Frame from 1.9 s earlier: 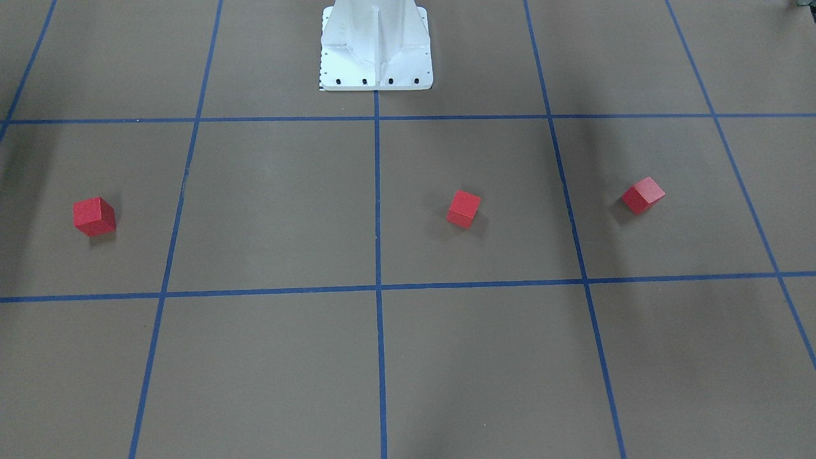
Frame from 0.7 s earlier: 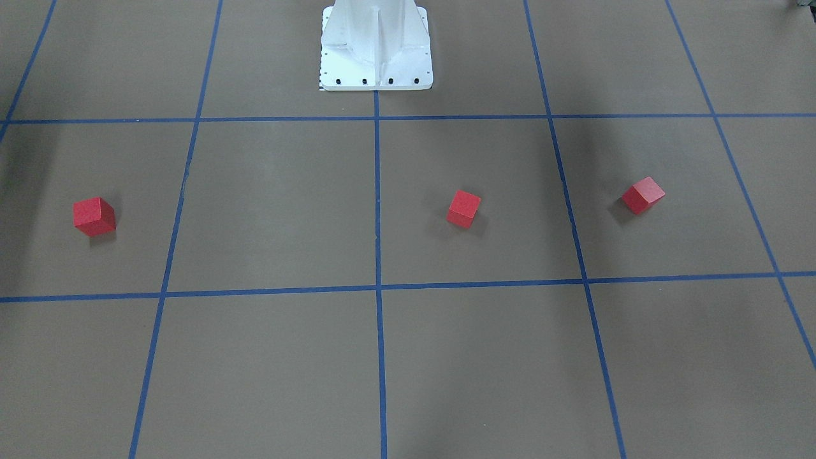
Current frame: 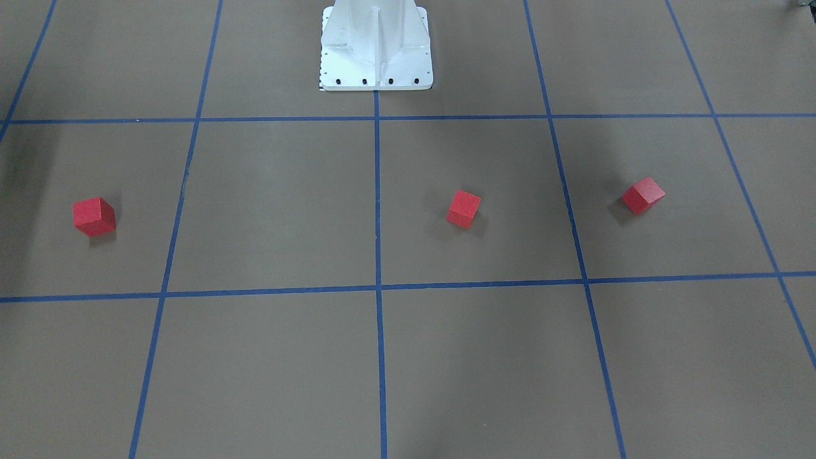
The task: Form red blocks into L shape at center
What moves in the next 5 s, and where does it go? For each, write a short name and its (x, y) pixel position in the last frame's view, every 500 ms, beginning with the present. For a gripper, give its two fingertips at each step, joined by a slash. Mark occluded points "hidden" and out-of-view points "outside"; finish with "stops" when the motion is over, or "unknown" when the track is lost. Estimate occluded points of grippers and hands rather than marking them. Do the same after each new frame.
robot's left gripper: outside/(804, 197) (737, 227)/(683, 208) (615, 216)/(563, 200) (521, 207)/(473, 192) (493, 200)/(448, 188) (477, 202)/(433, 190) (474, 204)/(432, 192) (483, 208)/(440, 197) stops

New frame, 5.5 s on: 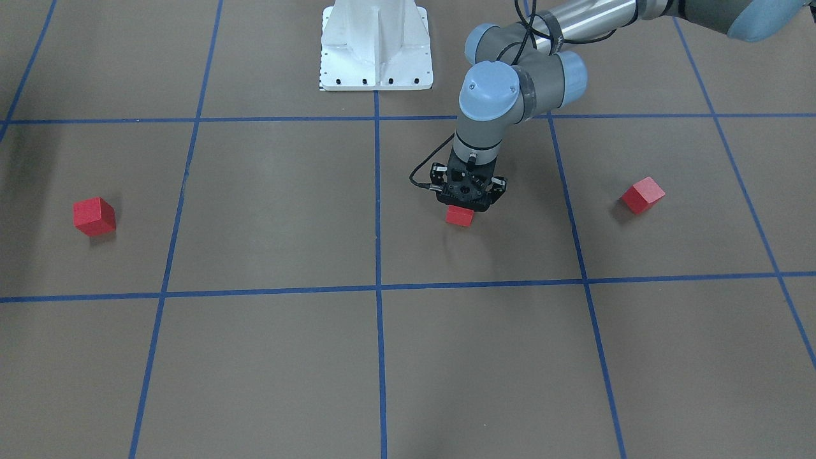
red cube: (462, 209) (429, 234) (404, 252) (394, 256) (384, 261) stops
robot's left gripper: (472, 209)/(447, 203) (453, 222)/(425, 220) (410, 261)/(382, 262) (402, 268)/(375, 270) (393, 259)/(366, 260) (394, 254)/(356, 255) (420, 261)/(366, 264) (501, 274)/(445, 277) (519, 278)/(462, 281) (525, 281)/(468, 283) (526, 282)/(470, 284)
robot's right gripper: outside outside outside outside outside outside outside outside (100, 191)/(55, 198) (114, 190)/(69, 197) (98, 195)/(52, 204)

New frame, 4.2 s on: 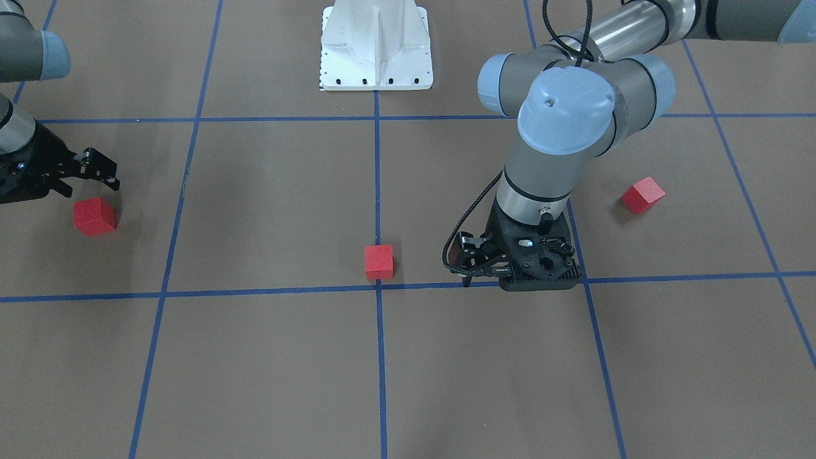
robot's left gripper: (524, 281)/(467, 283) (525, 282)/(469, 284) (528, 282)/(473, 284) (532, 281)/(477, 284) (533, 282)/(479, 285) (537, 285)/(483, 287) (538, 285)/(484, 287) (538, 285)/(484, 287) (541, 286)/(487, 288) stops
robot's right gripper: (115, 189)/(71, 196) (102, 193)/(57, 201) (105, 198)/(58, 206) (109, 200)/(62, 209) (109, 209)/(61, 220) (110, 213)/(67, 223) (104, 217)/(70, 225) (98, 219)/(63, 228) (96, 214)/(63, 221) stops

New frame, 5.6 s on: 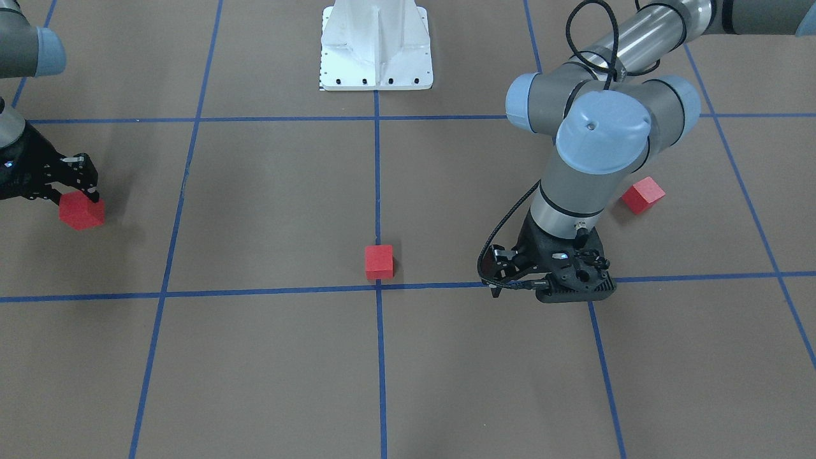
red cube: (82, 210) (119, 229) (191, 237) (267, 243) (312, 235) (345, 222) (378, 208) (375, 219) (372, 230) stops
robot's left gripper: (551, 291)/(496, 293) (582, 300)/(526, 303) (624, 312)/(567, 314) (678, 321)/(618, 321) (721, 329)/(660, 328) (734, 327)/(675, 325) (738, 326)/(679, 323) stops
robot's right gripper: (94, 201)/(67, 207) (128, 217)/(99, 224) (233, 235)/(204, 243) (308, 228)/(281, 236) (363, 200)/(337, 206) (387, 189)/(362, 194) (390, 202)/(365, 205) (386, 217)/(360, 220) (383, 224)/(357, 226) (387, 223)/(361, 226) (392, 218)/(366, 222)

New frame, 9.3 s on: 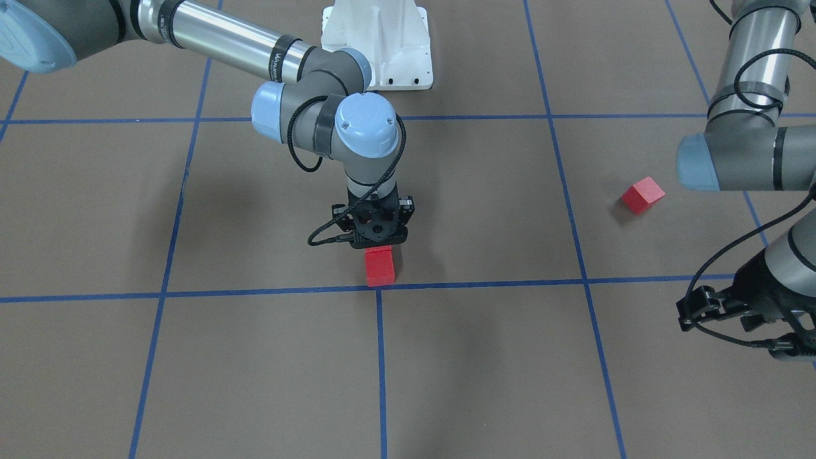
robot's left gripper: (742, 327)/(684, 326) (742, 327)/(684, 326) (742, 327)/(684, 326) (742, 327)/(684, 326) (743, 327)/(685, 326) (748, 289)/(694, 292) (710, 229)/(667, 236) (676, 206)/(639, 215) (680, 190)/(643, 199) (674, 190)/(638, 199) (662, 188)/(626, 199)
robot's right gripper: (388, 233)/(362, 236) (388, 233)/(362, 236) (388, 233)/(362, 236) (392, 232)/(358, 236) (399, 229)/(356, 235) (378, 233)/(326, 237) (323, 258)/(266, 261) (294, 269)/(235, 273) (291, 270)/(233, 274) stops

